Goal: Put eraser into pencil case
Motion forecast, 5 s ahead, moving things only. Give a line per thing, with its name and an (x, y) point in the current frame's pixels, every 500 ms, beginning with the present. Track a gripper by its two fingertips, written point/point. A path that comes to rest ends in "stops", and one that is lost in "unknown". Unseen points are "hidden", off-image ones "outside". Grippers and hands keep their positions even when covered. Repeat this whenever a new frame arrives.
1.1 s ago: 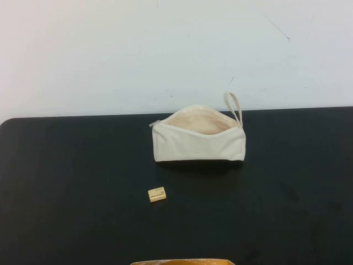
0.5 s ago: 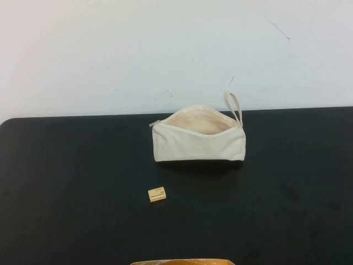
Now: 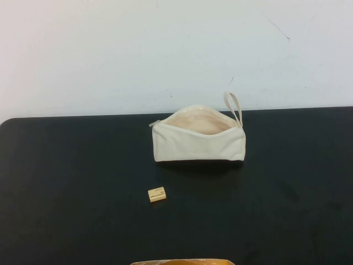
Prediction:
robot's left gripper: outside (6, 250)/(6, 250) (32, 184)/(32, 184) (127, 176)/(135, 180) (150, 181)/(177, 182) (148, 190)/(173, 188) (152, 186)/(177, 183) (153, 187)/(177, 183) (152, 190)/(175, 187) (156, 197)/(178, 194) (158, 175)/(173, 175)

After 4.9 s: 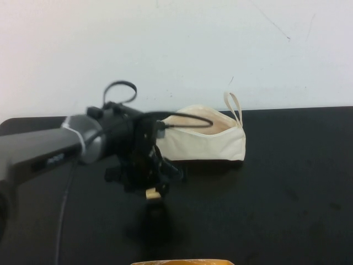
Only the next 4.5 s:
robot's left gripper: (157, 190)/(172, 189) (182, 101)/(198, 101) (195, 115)/(211, 116) (184, 100)/(191, 102) (137, 117)/(137, 118) (55, 192)/(55, 192) (5, 244)/(5, 245) outside outside outside

